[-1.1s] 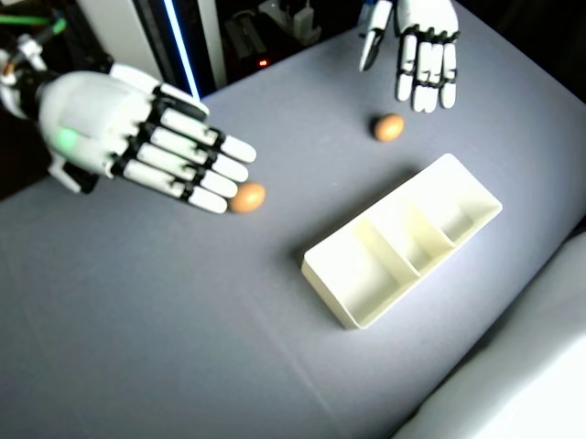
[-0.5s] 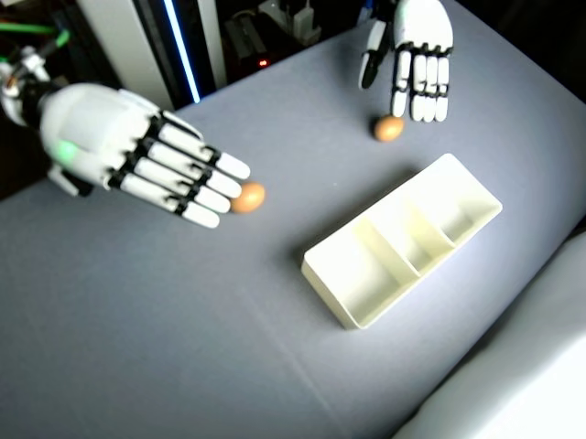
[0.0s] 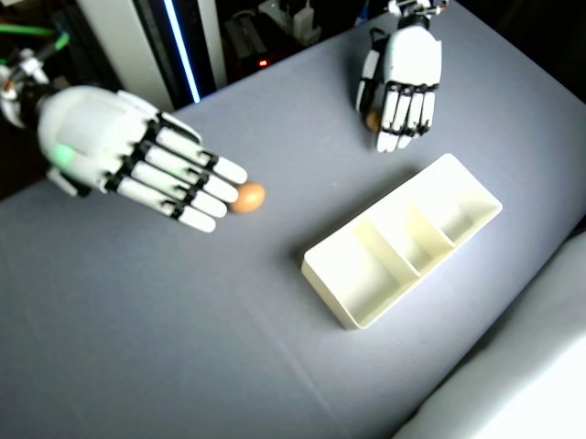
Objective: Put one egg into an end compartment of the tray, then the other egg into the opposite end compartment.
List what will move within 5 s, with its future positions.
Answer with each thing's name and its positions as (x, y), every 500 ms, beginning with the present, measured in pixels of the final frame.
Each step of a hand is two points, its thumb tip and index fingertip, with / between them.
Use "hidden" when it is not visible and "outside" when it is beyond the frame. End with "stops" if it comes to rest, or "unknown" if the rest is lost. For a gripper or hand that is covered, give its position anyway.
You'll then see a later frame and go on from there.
brown egg: (381, 122) (382, 126) (389, 118) (416, 104) (455, 132) (447, 182) (423, 201) (424, 197) stops
left robot hand: (200, 142)/(244, 177) (201, 140)/(245, 176) (199, 141)/(243, 178) (198, 142)/(241, 180) (196, 145)/(238, 183) (195, 148)/(238, 185) (200, 148)/(247, 185) (218, 153)/(268, 187) (243, 164)/(289, 186) (267, 174)/(309, 184) (300, 190)/(352, 208)
right robot hand: (361, 112)/(382, 150) (366, 123)/(379, 155) (373, 120)/(384, 139) (400, 109)/(414, 127) (437, 137)/(460, 156) (430, 162)/(476, 202) (408, 144)/(476, 184) (409, 103)/(468, 129) (409, 91)/(459, 114) (410, 79)/(450, 100) (407, 74)/(444, 95)

